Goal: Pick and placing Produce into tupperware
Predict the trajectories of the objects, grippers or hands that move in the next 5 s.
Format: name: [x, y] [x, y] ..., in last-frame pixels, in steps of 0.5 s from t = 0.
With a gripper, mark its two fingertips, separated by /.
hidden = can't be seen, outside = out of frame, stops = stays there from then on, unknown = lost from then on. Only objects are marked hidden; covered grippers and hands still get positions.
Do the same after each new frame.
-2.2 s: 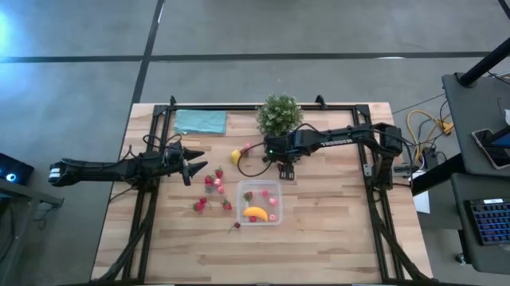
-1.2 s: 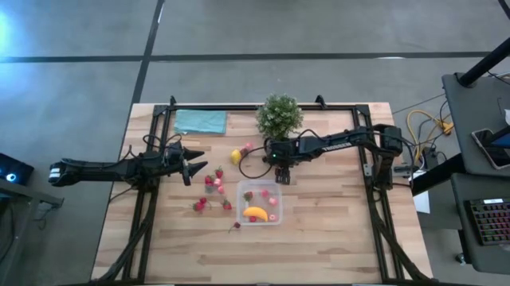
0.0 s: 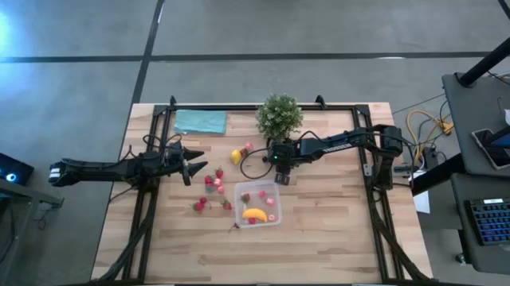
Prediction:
robot's right gripper: [277, 167]/[278, 163] [273, 165]/[275, 161] [259, 169]/[260, 164] [262, 196]/[264, 189] [258, 182]/[265, 175] [258, 163]/[266, 161] [254, 166]/[262, 166] [261, 162]/[269, 163] [261, 157]/[269, 157] stops

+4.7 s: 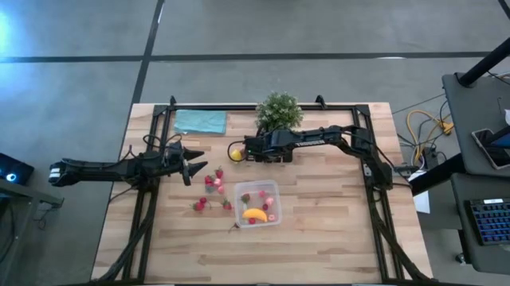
robot's right gripper: [261, 157]/[268, 157] [263, 158]/[267, 158] [253, 162]/[258, 161] [246, 171]/[251, 169] [255, 199]/[259, 195] [256, 202]/[260, 198] [255, 203]/[263, 195] [241, 175]/[253, 171] [232, 172]/[243, 167] [220, 170]/[231, 164] [213, 156]/[223, 149]

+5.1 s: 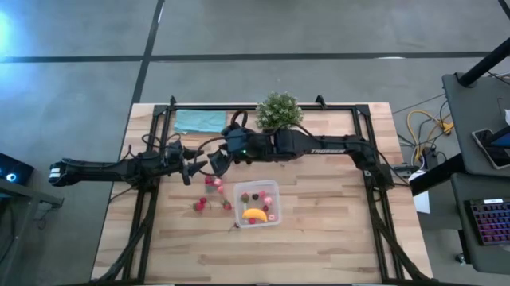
robot's left gripper: [204, 153]/[208, 162] [204, 153]/[207, 160] [205, 153]/[208, 161] [205, 155]/[208, 163] [205, 154]/[208, 162] [205, 154]/[208, 162] [205, 154]/[208, 162] [198, 137]/[199, 143] [189, 130]/[187, 136] [208, 141]/[215, 149] [230, 140]/[236, 147]
robot's right gripper: [211, 156]/[221, 148] [209, 180]/[217, 169] [215, 185]/[223, 175] [265, 159]/[270, 149] [308, 164]/[308, 155] [336, 164]/[332, 153] [339, 167]/[335, 157] [325, 166]/[325, 157] [324, 160]/[327, 151] stops

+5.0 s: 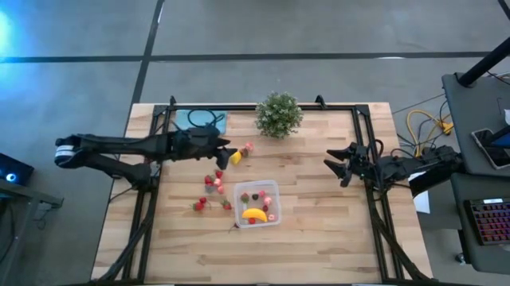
robot's left gripper: [230, 140]/[236, 147] [241, 135]/[248, 144] [240, 134]/[248, 140] [238, 139]/[244, 148] [246, 136]/[252, 145] [244, 142]/[250, 151] [240, 146]/[246, 155] [249, 140]/[255, 149] [246, 143]/[252, 150] [244, 138]/[252, 145] [247, 142]/[253, 149]

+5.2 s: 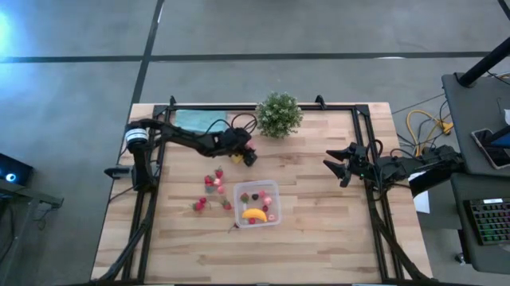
pink strawberry: [250, 145] [250, 145] [251, 144] [253, 137] [255, 156] [258, 183] [260, 204] stops
robot's left gripper: [249, 141]/[255, 149] [248, 142]/[254, 149] [251, 143]/[254, 147] [254, 132]/[257, 136] [253, 149]/[256, 153] [249, 193]/[253, 197] [254, 186]/[259, 195] [241, 144]/[244, 155] [244, 143]/[247, 153] stops

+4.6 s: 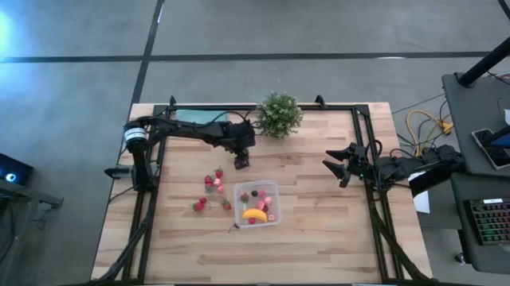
yellow lemon: hidden [234, 157] [231, 159] [228, 162] stops
robot's left gripper: [245, 145]/[247, 155] [244, 142]/[247, 152] [245, 145]/[247, 152] [246, 144]/[248, 151] [245, 140]/[248, 144] [242, 143]/[248, 152] [242, 144]/[249, 151] [243, 143]/[250, 150] [244, 143]/[249, 152] stops

